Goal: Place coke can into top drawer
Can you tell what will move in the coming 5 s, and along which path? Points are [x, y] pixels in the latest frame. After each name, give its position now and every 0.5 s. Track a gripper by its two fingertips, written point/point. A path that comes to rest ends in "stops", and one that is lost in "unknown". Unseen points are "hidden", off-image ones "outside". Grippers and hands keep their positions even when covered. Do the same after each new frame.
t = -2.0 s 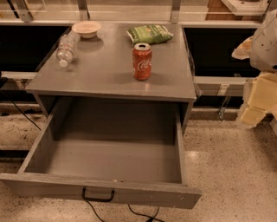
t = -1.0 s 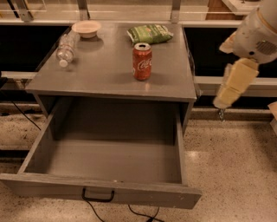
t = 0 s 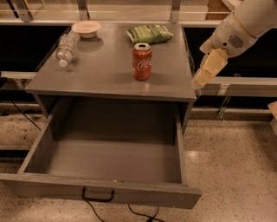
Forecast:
robot gripper with yellow fingers: [195, 86]/[202, 49] [191, 83]/[199, 49] [178, 75]/[189, 50] [174, 71]/[185, 48] [167, 68]/[180, 47] [153, 64]/[165, 46] [141, 61]/[153, 45] [135, 61]/[147, 44] [130, 60]/[142, 43] [125, 59]/[137, 43] [123, 58]/[136, 42]

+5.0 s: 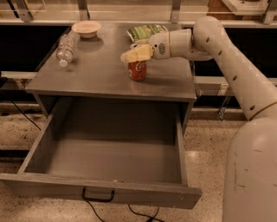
red coke can: [138, 62] [137, 62] [135, 62] [135, 61] [135, 60] [139, 46] [145, 37] [148, 38] [151, 39] [156, 47] [164, 54]
robot gripper with yellow fingers: [123, 58]/[136, 42] [121, 56]/[129, 45] [122, 54]/[127, 46] [122, 53]/[126, 46] [122, 52]/[127, 45] [125, 39]/[131, 29] [129, 31]/[136, 17] [132, 33]/[139, 19] [135, 34]/[142, 20] [141, 41]/[146, 27] [148, 47]/[152, 33]

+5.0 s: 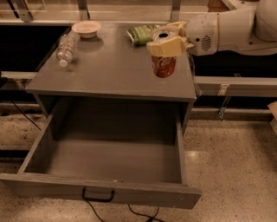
red coke can: [164, 54] [163, 67] [160, 81] [156, 95] [152, 108] [145, 115] [138, 124] [137, 129] [135, 142] [133, 147] [133, 143]
robot gripper with yellow fingers: [148, 47]/[152, 33] [147, 61]/[151, 47] [145, 75]/[148, 61] [141, 90]/[144, 76] [138, 104]/[140, 90] [132, 111]/[134, 98] [126, 121]/[128, 107] [125, 125]/[128, 112] [124, 139]/[126, 125] [122, 144]/[125, 131] [122, 140]/[125, 127]

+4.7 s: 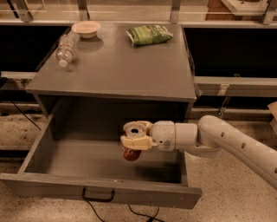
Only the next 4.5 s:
red coke can: [133, 144] [134, 143] [133, 144] [132, 146] [131, 149] [130, 154] [129, 156] stops
robot gripper with yellow fingers: [122, 140]/[125, 127] [122, 140]/[125, 127] [121, 141]/[124, 128] [120, 144]/[123, 130] [119, 146]/[122, 133] [119, 151]/[122, 138] [119, 153]/[122, 140] [119, 155]/[123, 138] [121, 162]/[126, 135] [122, 168]/[130, 131]

